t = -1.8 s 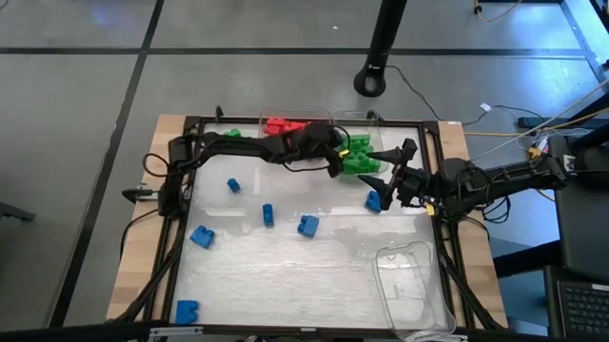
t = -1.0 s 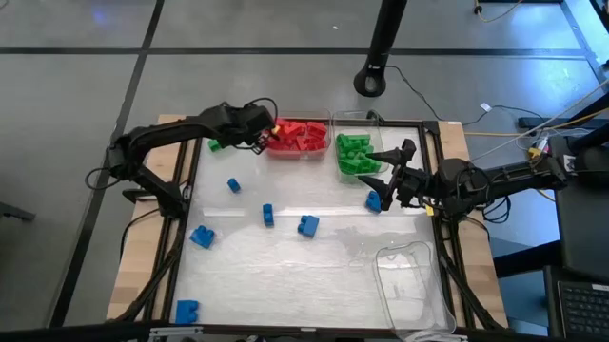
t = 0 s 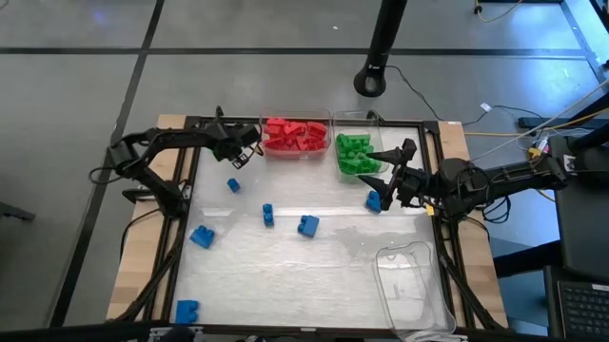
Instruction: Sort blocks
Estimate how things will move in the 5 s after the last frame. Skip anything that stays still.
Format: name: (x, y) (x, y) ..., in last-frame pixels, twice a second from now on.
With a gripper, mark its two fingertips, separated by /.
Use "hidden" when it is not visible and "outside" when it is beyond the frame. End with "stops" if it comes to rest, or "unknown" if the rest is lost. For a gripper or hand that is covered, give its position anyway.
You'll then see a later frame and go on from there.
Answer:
green block: hidden (224, 141) (224, 141) (224, 141) (222, 141) (221, 140) (219, 139) hidden (254, 131) (304, 143) (349, 145)
robot's left gripper: (223, 138)/(230, 146) (224, 137)/(231, 146) (226, 131)/(233, 139) (222, 130)/(229, 138) (220, 128)/(227, 136) (217, 130)/(222, 135) (220, 132)/(220, 133) (222, 135)/(222, 135) (249, 130)/(249, 130) (298, 139)/(298, 139) (347, 143)/(347, 144)

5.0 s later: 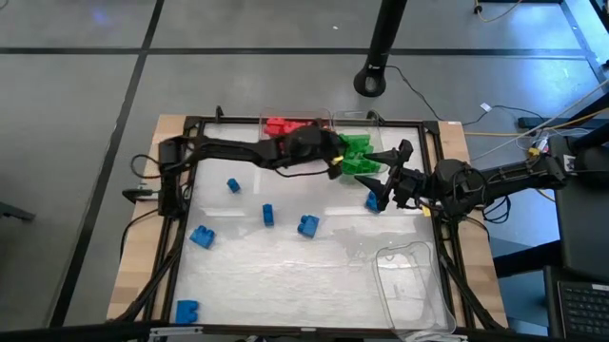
green block: (349, 145) (349, 149) (347, 153) (347, 155) stops
robot's left gripper: (347, 143)/(347, 144) (351, 138)/(354, 146) (326, 156)/(329, 167) (308, 162)/(312, 169) (330, 159)/(330, 159) (337, 157)/(337, 158) (336, 153)/(336, 153) (293, 184)/(293, 184) (260, 170)/(260, 170) (257, 176)/(257, 176) (257, 176)/(257, 176)
robot's right gripper: (355, 176)/(362, 156) (354, 177)/(362, 157) (354, 178)/(361, 158) (353, 184)/(359, 163) (347, 184)/(353, 164) (348, 183)/(354, 163) (347, 185)/(353, 165) (344, 197)/(346, 176) (311, 206)/(306, 188) (315, 223)/(306, 208) (323, 225)/(313, 213)

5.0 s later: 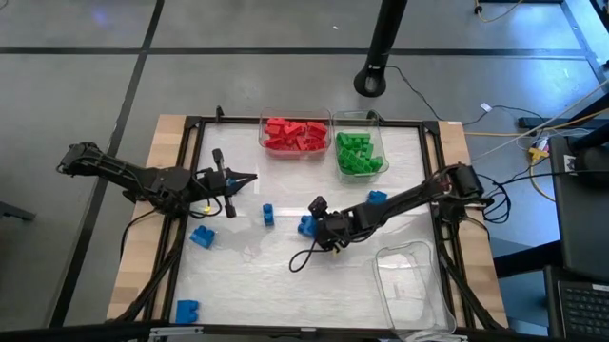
blue block: (308, 226) (307, 226) (298, 225) (298, 226) (323, 232) (368, 258) (396, 260) (408, 268) (409, 273) stops
robot's right gripper: (323, 225)/(313, 213) (315, 225)/(306, 213) (305, 224)/(299, 216) (300, 218)/(300, 218) (323, 224)/(323, 223) (382, 260)/(381, 259) (412, 264)/(412, 261) (417, 272)/(419, 257) (421, 282)/(422, 258) (415, 280)/(415, 255) (414, 280)/(413, 255)

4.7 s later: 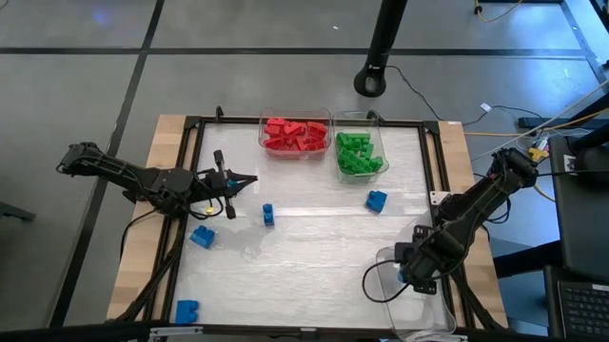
blue block: (376, 201) (376, 201) (376, 201) (376, 201) hidden (376, 201) (376, 201) (376, 201) (377, 201) hidden (377, 246)
robot's right gripper: (416, 279)/(416, 255) (412, 280)/(411, 255) (380, 234)/(385, 209) (379, 215)/(384, 192) (378, 214)/(384, 192) (374, 210)/(381, 188) (376, 212)/(382, 191) (374, 213)/(380, 192) (374, 210)/(378, 194) (376, 212)/(378, 195) (371, 244)/(370, 223)

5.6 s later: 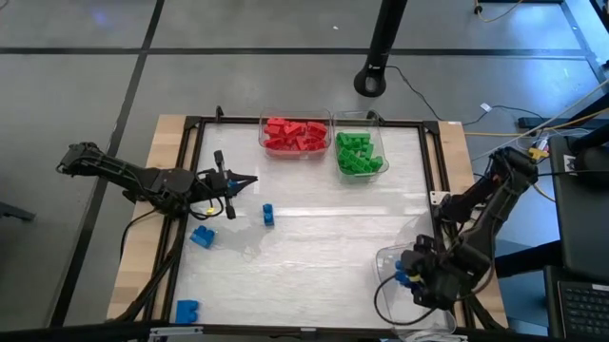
blue block: (405, 272) (396, 275) (389, 279) stops
narrow blue block: (268, 215) (268, 215) (268, 215) (268, 215) (268, 215) (272, 219) (280, 230) (284, 235) stops
robot's left gripper: (257, 178)/(257, 178) (257, 178)/(257, 178) (258, 179)/(258, 179) (261, 186)/(261, 187) (258, 181)/(261, 189) (258, 190)/(261, 196) (282, 210)/(284, 217) (276, 219)/(276, 226) (262, 230)/(262, 237) stops
robot's right gripper: (404, 285)/(406, 262) (407, 287)/(409, 260) (382, 278)/(382, 250) (327, 239)/(328, 212) (304, 226)/(305, 202) (299, 225)/(299, 202) (298, 225)/(298, 202) (293, 242)/(289, 218) (284, 244)/(281, 220) (285, 248)/(282, 226) (283, 240)/(282, 232)

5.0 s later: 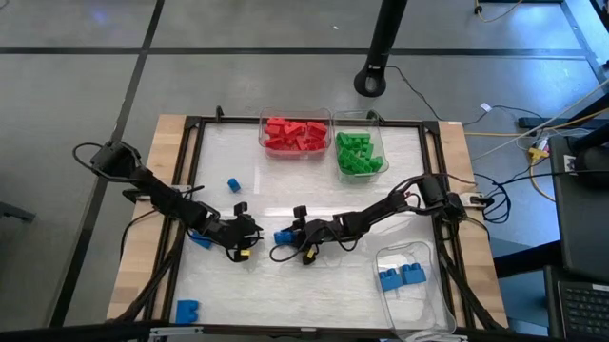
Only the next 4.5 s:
blue block: (390, 279) (390, 279) (390, 279) (396, 276) (401, 275) (401, 279) (402, 284) stops
narrow blue block: (285, 237) (295, 240) (347, 255) (385, 262) (400, 262) (403, 261) stops
robot's left gripper: (263, 231)/(264, 238) (263, 231)/(263, 238) (263, 231)/(264, 238) (263, 231)/(264, 238) (263, 231)/(264, 238) (263, 231)/(264, 238) (258, 219)/(259, 226) (247, 188)/(250, 196) (229, 168)/(240, 178) (228, 175)/(238, 185)
robot's right gripper: (283, 240)/(282, 232) (294, 244)/(292, 235) (342, 257)/(340, 247) (398, 272)/(398, 261) (408, 272)/(409, 262) (415, 279)/(418, 258) (353, 254)/(353, 231) (321, 245)/(318, 226) (317, 249)/(312, 231) (317, 250)/(312, 233)

